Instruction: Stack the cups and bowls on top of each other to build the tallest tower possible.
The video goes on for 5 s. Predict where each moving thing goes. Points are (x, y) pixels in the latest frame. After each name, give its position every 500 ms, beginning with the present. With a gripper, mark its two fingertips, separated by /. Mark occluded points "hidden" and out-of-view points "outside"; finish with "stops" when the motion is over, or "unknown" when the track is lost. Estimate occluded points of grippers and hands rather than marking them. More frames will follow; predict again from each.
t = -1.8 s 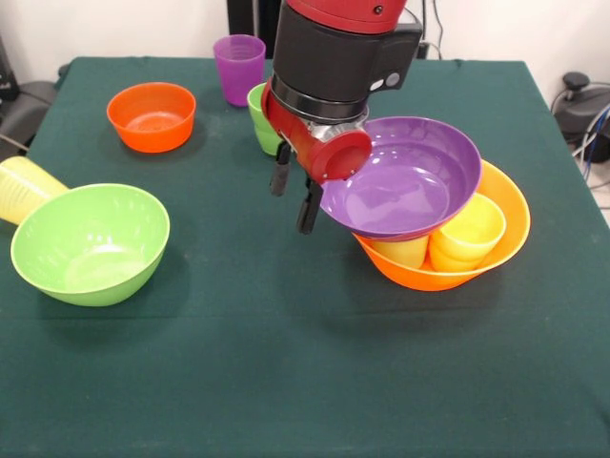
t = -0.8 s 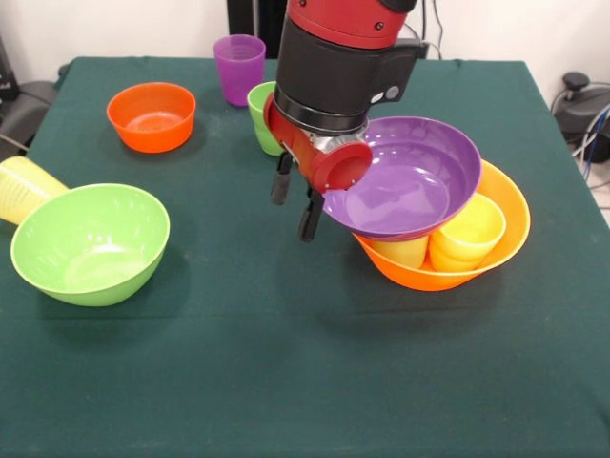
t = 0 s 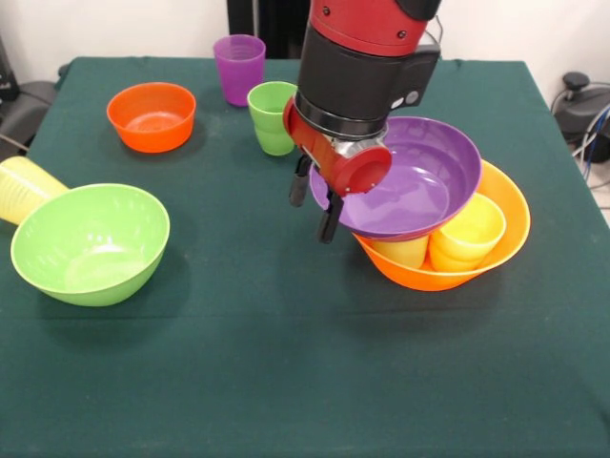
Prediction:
gripper: (319, 236)/(299, 209) (332, 235)/(312, 208) (326, 233)/(306, 205) (327, 232)/(307, 204) (332, 230)/(313, 203) (324, 230)/(306, 203) (311, 226)/(295, 199) (281, 229)/(268, 203) (265, 235)/(253, 209) (269, 242)/(257, 216) (286, 245)/(273, 220)

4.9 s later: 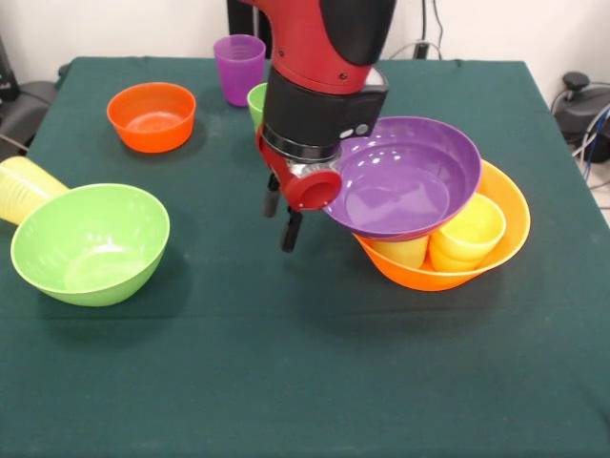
purple bowl: (396, 179) (411, 178) (416, 179) (418, 179) (422, 180) (427, 182) (433, 183) (438, 183) stops
ridged yellow cup: (465, 234) (472, 235) (473, 235) (474, 235) (474, 235) stops
smooth yellow cup: (398, 237) (404, 237) (406, 238) (407, 238) (408, 238) (409, 238) stops
gripper: (281, 244)/(268, 219) (314, 247)/(299, 222) (319, 246)/(304, 220) (320, 245)/(306, 220) (324, 245)/(309, 219) (327, 245)/(313, 220) (330, 245)/(316, 219) (334, 243)/(320, 217) stops

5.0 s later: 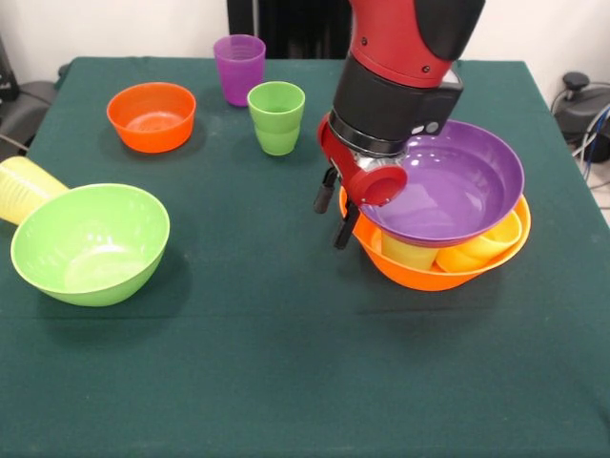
purple bowl: (440, 183) (444, 181) (446, 181) (444, 182) (428, 188) stops
gripper: (335, 241)/(321, 215) (338, 240)/(325, 214) (339, 240)/(325, 214) (337, 240)/(324, 213) (320, 234)/(308, 208) (279, 208)/(272, 183) (263, 193)/(257, 168) (233, 197)/(230, 172) (192, 194)/(190, 169) (201, 182)/(196, 155) (225, 174)/(216, 147)

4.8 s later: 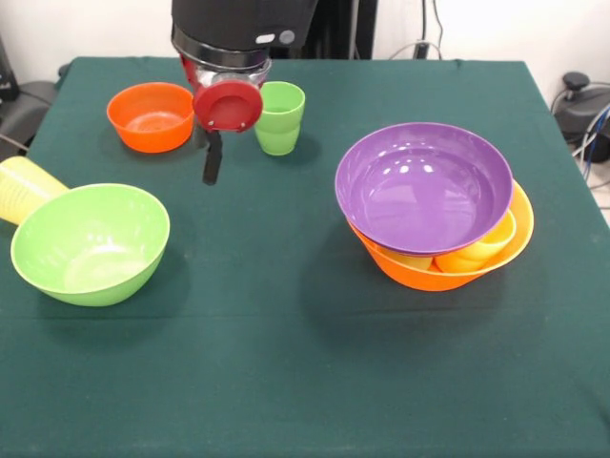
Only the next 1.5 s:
gripper: (205, 177)/(199, 150) (240, 176)/(229, 148) (249, 178)/(237, 151) (229, 161)/(219, 134)

